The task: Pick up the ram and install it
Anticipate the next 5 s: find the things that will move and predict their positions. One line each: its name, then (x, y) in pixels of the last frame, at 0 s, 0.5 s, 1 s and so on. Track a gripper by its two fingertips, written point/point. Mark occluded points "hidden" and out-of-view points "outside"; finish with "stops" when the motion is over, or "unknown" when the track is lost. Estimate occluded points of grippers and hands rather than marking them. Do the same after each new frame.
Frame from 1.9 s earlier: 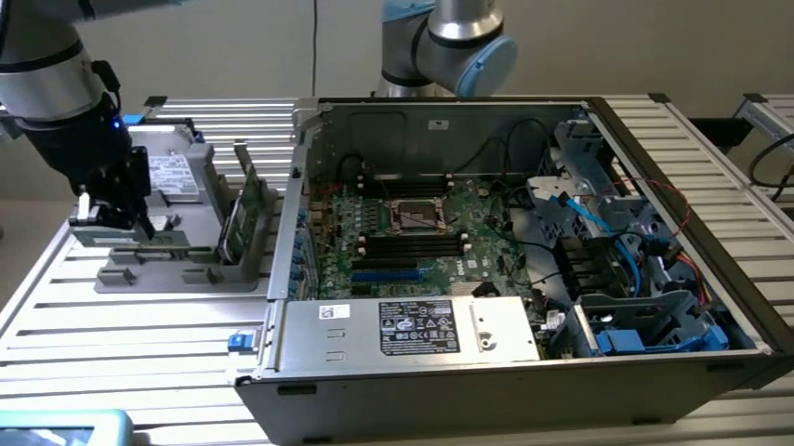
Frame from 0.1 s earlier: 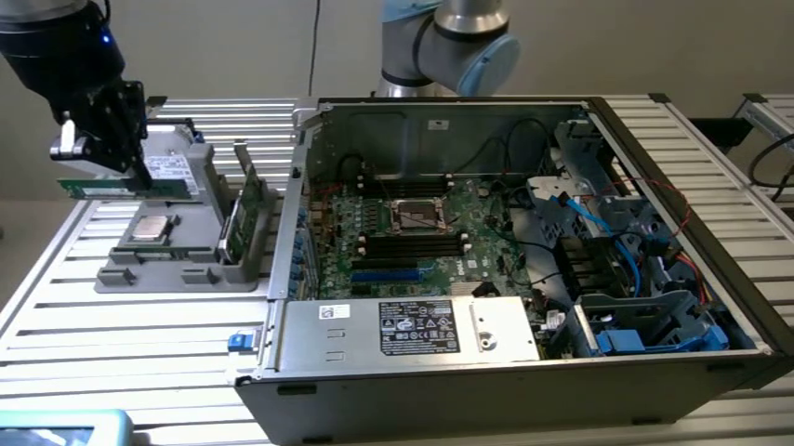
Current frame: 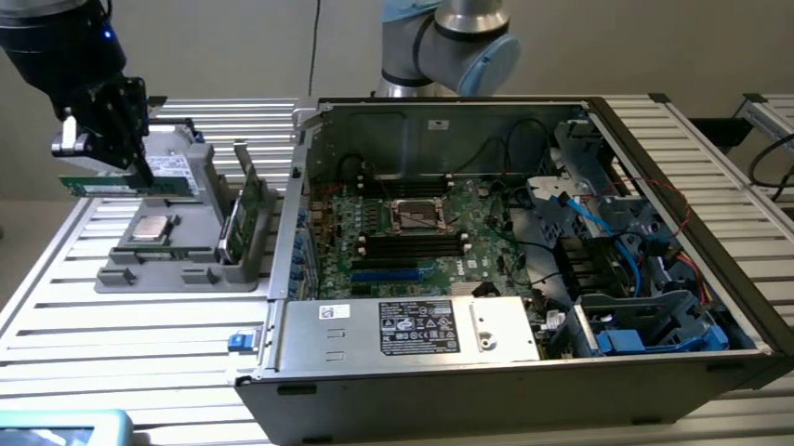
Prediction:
green RAM stick: (127, 186) (137, 176) (151, 166) (169, 159) (190, 155) (213, 153) (236, 152) (258, 150) (281, 149) (304, 148) (326, 147)
gripper: (144, 184)/(143, 186) (156, 173)/(155, 175) (171, 163)/(170, 165) (190, 157)/(189, 158) (212, 153)/(211, 155) (234, 151)/(234, 153) (257, 150)/(256, 152) (279, 149)/(279, 151) (302, 147)/(301, 149) (325, 147)/(324, 148) (347, 146)/(347, 148)

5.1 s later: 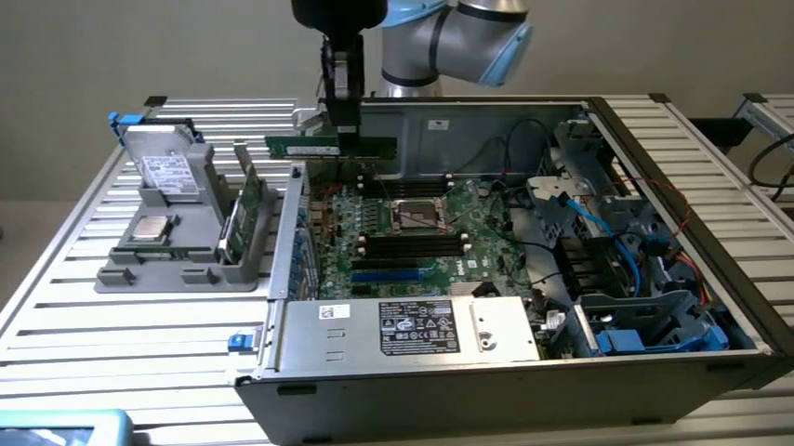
green RAM stick: (331, 147) (354, 147) (372, 146) (385, 144) (395, 142) (399, 136) (406, 133) (411, 132) (411, 135) (412, 138) (412, 143)
gripper: (351, 146)/(351, 148) (373, 145)/(373, 147) (393, 144)/(393, 146) (408, 143)/(408, 145) (411, 139)/(412, 141) (416, 134)/(416, 136) (423, 131)/(424, 132) (428, 129)/(428, 131) (428, 131)/(428, 132) (427, 136)/(427, 138) (427, 142)/(427, 144)

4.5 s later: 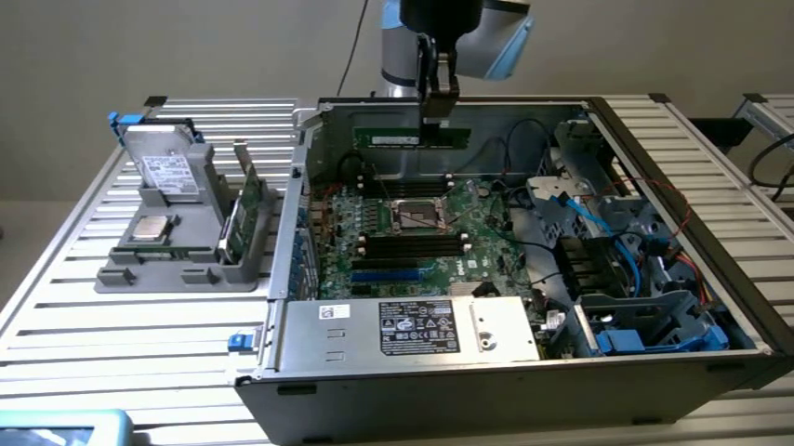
green RAM stick: (412, 138) (412, 143) (413, 148) (413, 153) (413, 158) (413, 164) (413, 170) (412, 176) (413, 181) (414, 187) (416, 193)
gripper: (427, 136)/(427, 138) (427, 142)/(427, 144) (428, 146)/(429, 148) (429, 151)/(430, 152) (429, 156)/(429, 158) (428, 162)/(429, 164) (428, 168)/(428, 170) (427, 174)/(428, 176) (428, 180)/(428, 182) (429, 186)/(430, 187) (430, 191)/(430, 193)

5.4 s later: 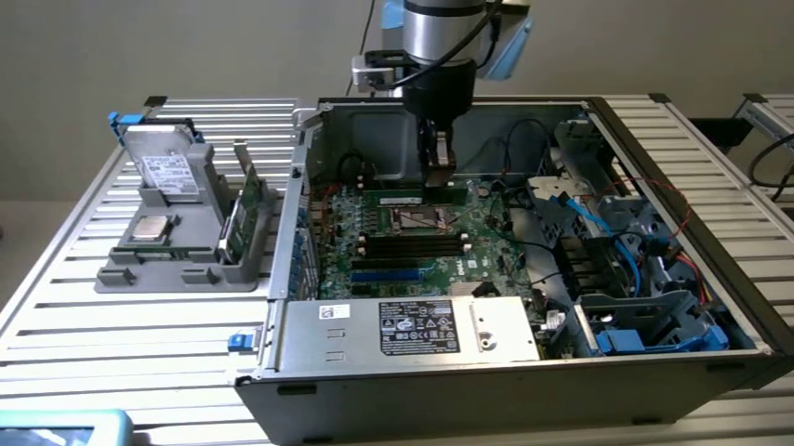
green RAM stick: (416, 198) (416, 204) (415, 208) (414, 213) (414, 217) (414, 219) (414, 221) (414, 223) (415, 225) stops
gripper: (429, 195)/(429, 197) (429, 201)/(429, 202) (428, 206)/(429, 207) (428, 210)/(429, 212) (428, 214)/(428, 216) (428, 216)/(429, 217) (429, 218)/(429, 220) (428, 221)/(429, 222) stops

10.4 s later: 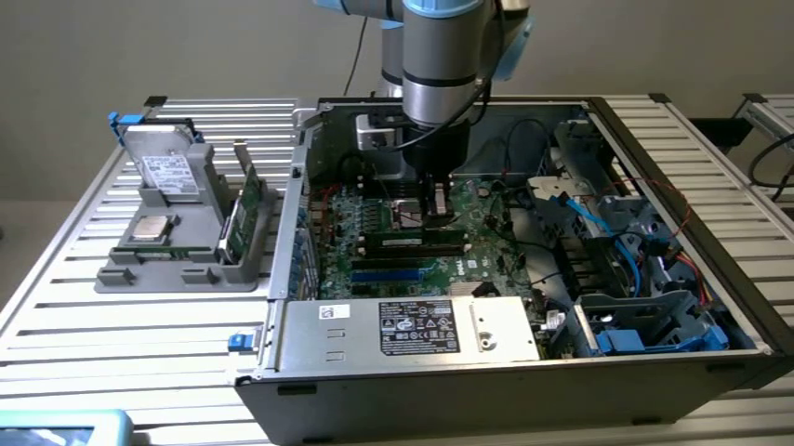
gripper: (429, 237)/(429, 238) (428, 237)/(429, 239) (428, 238)/(429, 239) (427, 239)/(428, 240) (427, 239)/(428, 241) (427, 240)/(428, 241) (427, 238)/(428, 242) (427, 235)/(429, 244) (432, 231)/(435, 239) (439, 225)/(441, 233) (440, 224)/(442, 232)

